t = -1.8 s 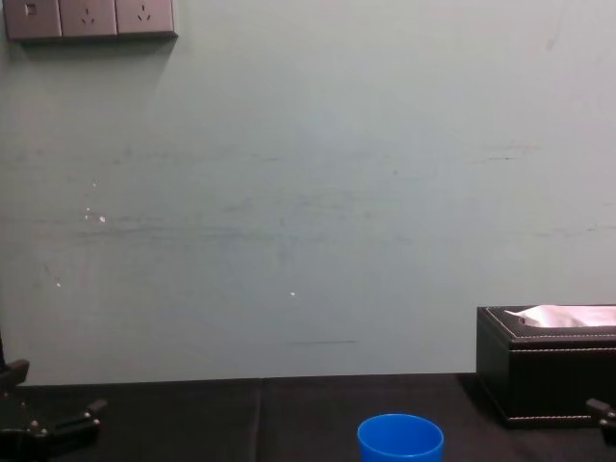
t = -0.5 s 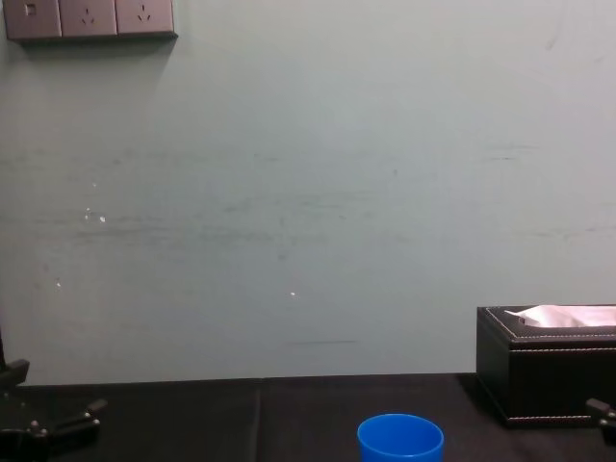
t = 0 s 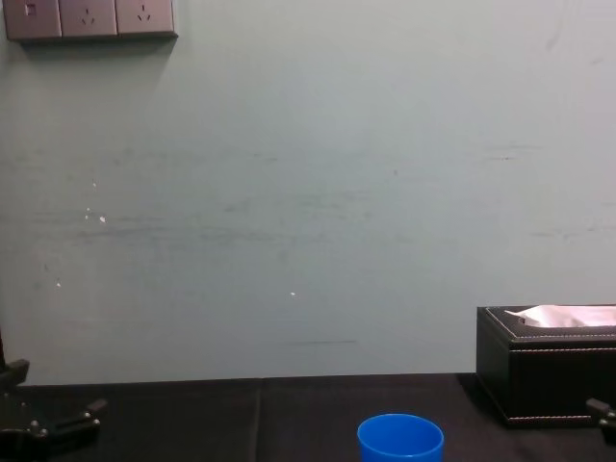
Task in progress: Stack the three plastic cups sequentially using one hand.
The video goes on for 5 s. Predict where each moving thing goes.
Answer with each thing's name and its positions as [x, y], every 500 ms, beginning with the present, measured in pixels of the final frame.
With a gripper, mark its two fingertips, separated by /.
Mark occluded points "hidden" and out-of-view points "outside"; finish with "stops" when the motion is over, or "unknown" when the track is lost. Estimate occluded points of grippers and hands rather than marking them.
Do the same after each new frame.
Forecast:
right gripper: [591, 406]/[614, 375] [591, 406]/[614, 375] [590, 405]/[614, 374] [595, 400]/[614, 370] [605, 398]/[614, 368] outside outside outside outside outside outside

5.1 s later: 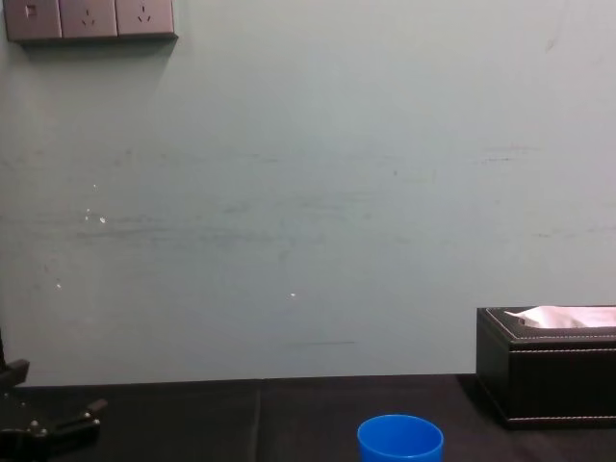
purple plastic cup: hidden hidden hidden hidden hidden hidden hidden [574, 440] [503, 398] [432, 355] [411, 362]
right gripper: outside outside outside outside outside outside outside outside outside [376, 353]/[426, 325] [371, 369]/[420, 341]

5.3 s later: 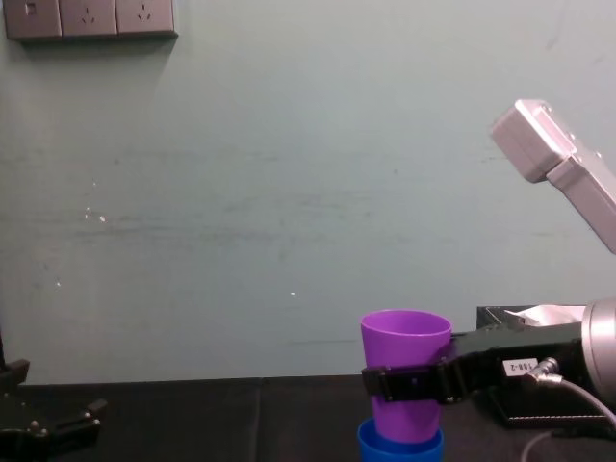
purple plastic cup: [406, 374] [399, 380] [398, 385] [397, 393] [399, 415] [401, 437] [401, 446] stops
right gripper: [367, 381]/[416, 353] [361, 388]/[410, 359] [360, 394]/[409, 364] [360, 394]/[410, 364] [366, 373]/[422, 341] [372, 352]/[433, 317] outside outside outside outside outside

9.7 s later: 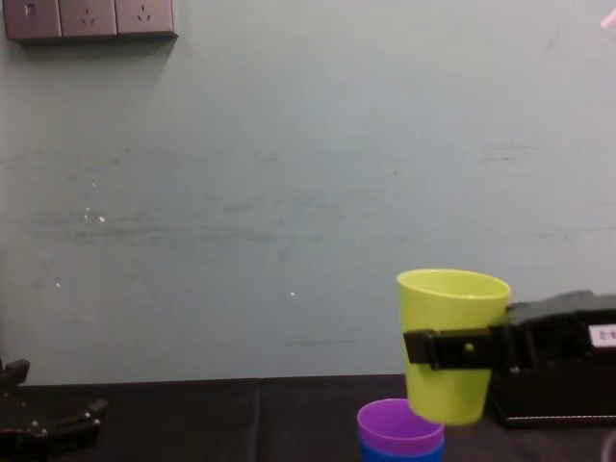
yellow-green plastic cup: [450, 344] [427, 345] [403, 346] [399, 350] [399, 362] [399, 375] [396, 389] [397, 406] [399, 425] [400, 437] [400, 437]
right gripper: [409, 346]/[464, 321] [388, 346]/[438, 325] [368, 346]/[412, 328] [363, 351]/[408, 333] [363, 363]/[408, 343] [364, 379]/[410, 355] [362, 394]/[408, 370] [360, 400]/[413, 373] [359, 402]/[421, 373] [363, 373]/[432, 346] [424, 393]/[498, 368]

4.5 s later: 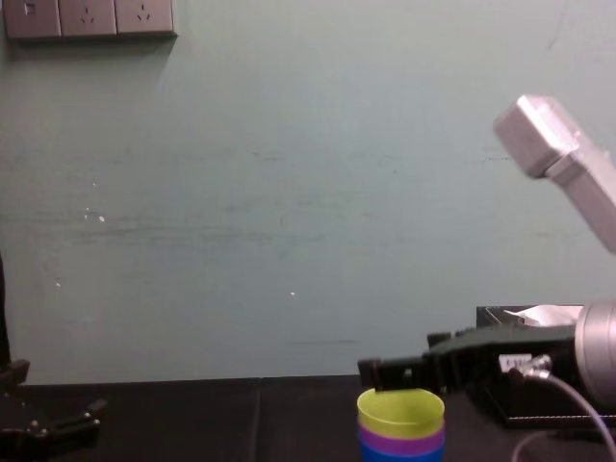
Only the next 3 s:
right gripper: [363, 373]/[432, 346] [424, 393]/[498, 368] [486, 413]/[563, 391] [535, 429]/[614, 409] stops

